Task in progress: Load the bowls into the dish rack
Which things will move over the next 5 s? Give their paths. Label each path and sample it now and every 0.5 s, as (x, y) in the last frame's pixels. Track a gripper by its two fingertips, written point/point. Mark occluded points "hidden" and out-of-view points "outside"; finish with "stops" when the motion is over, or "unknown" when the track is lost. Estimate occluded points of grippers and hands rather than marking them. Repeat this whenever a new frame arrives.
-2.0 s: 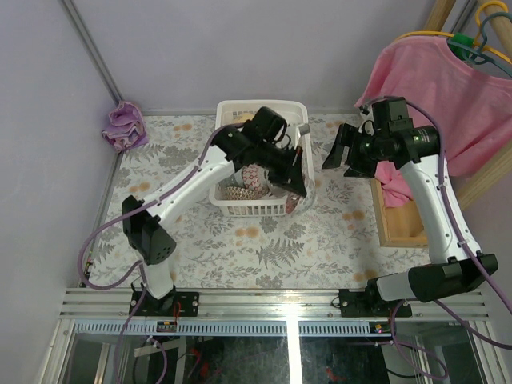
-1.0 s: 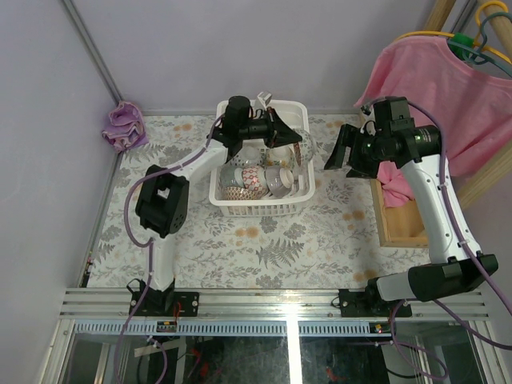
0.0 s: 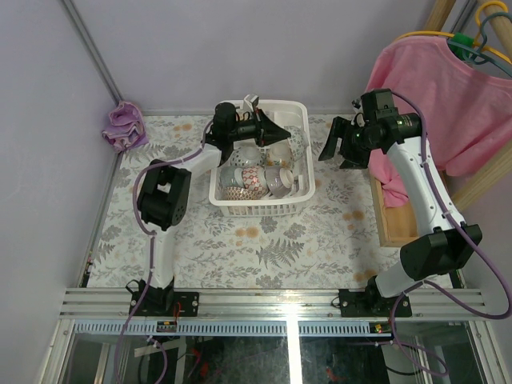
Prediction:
white patterned bowl with red interior: (294, 144) (288, 140) (290, 164) (290, 179) (270, 171) (242, 165) (232, 155) (230, 154) stops
robot's left gripper: (288, 132)/(289, 131) (283, 131)/(283, 130) (287, 156)/(287, 156) (293, 178)/(294, 177) (271, 159)/(272, 159) (245, 159)/(246, 158) (234, 143)/(235, 143) (230, 142)/(231, 141) stops
robot's right gripper: (320, 158)/(340, 166) (323, 158)/(343, 166) (323, 178)/(343, 185) (317, 164)/(336, 170) (310, 169)/(330, 174) (307, 148)/(327, 150) (315, 162)/(341, 178) (284, 185)/(306, 207) (270, 194)/(291, 212) (268, 200)/(288, 215) (278, 200)/(286, 207)

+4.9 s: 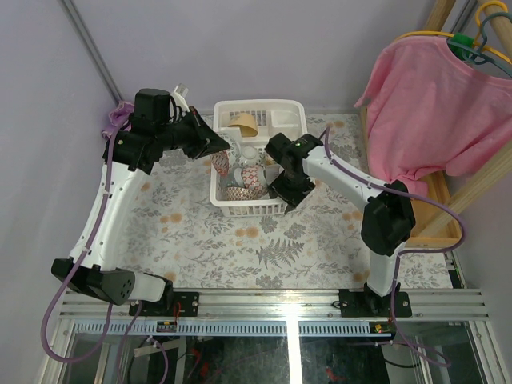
white patterned bowl with red interior: (226, 155) (227, 156) (227, 156) (237, 159) (261, 164) (282, 163) (297, 158) (296, 158) (294, 161) (295, 164) (297, 165)
white plastic dish rack: (260, 157) (248, 163) (237, 169) (233, 172) (243, 172) (247, 171) stops
robot's left gripper: (227, 145)/(229, 144) (227, 145)/(229, 144) (228, 145)/(229, 144) (241, 149)/(242, 148) (258, 155)/(259, 154) (284, 149)/(285, 148) (296, 145)/(297, 144) (291, 146)/(291, 145) (290, 151)/(291, 150) stops
robot's right gripper: (274, 202)/(286, 212) (283, 194)/(289, 198) (290, 187)/(298, 189) (305, 178)/(313, 177) (312, 166)/(319, 163) (301, 153)/(320, 146) (327, 136)/(355, 140) (318, 131)/(343, 139) (314, 136)/(338, 144) (313, 137)/(337, 145) (312, 139)/(335, 147)

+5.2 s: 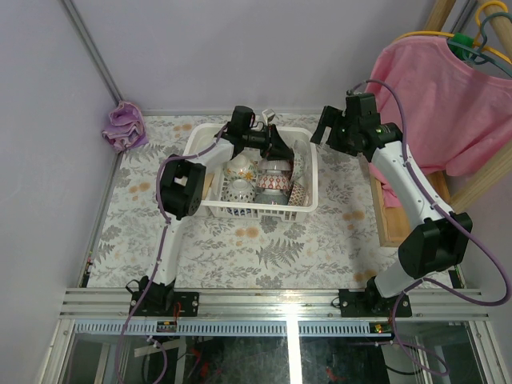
robot's left gripper: (290, 155)/(292, 152) (289, 147)/(293, 142) (275, 138)/(291, 129) (232, 150)/(257, 142) (189, 181)/(217, 172) (166, 191)/(196, 182) (158, 209)/(187, 199) stops
robot's right gripper: (312, 140)/(335, 147) (312, 141)/(337, 150) (319, 144)/(345, 152) (338, 158)/(367, 163) (359, 175)/(390, 181) (372, 194)/(402, 203) (371, 208)/(400, 216) (372, 209)/(400, 218) (373, 207)/(400, 218) (364, 209)/(392, 217) (360, 217)/(388, 221)

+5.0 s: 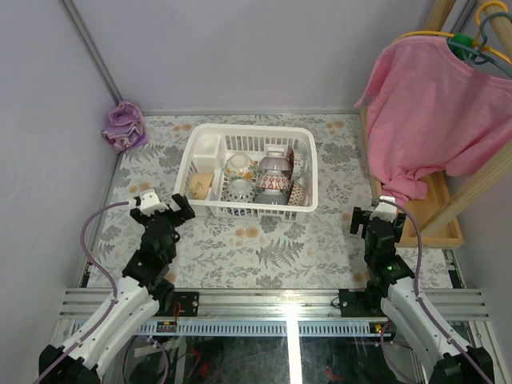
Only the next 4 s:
robot's left gripper: (157, 206)/(186, 197) (157, 207)/(186, 198) (155, 206)/(185, 198) (160, 200)/(190, 193) (160, 201)/(190, 193) (160, 199)/(190, 193) (164, 200)/(194, 194) (160, 206)/(190, 199) (163, 207)/(194, 204)
robot's right gripper: (361, 216)/(389, 220) (349, 221)/(376, 219) (353, 215)/(381, 216) stops

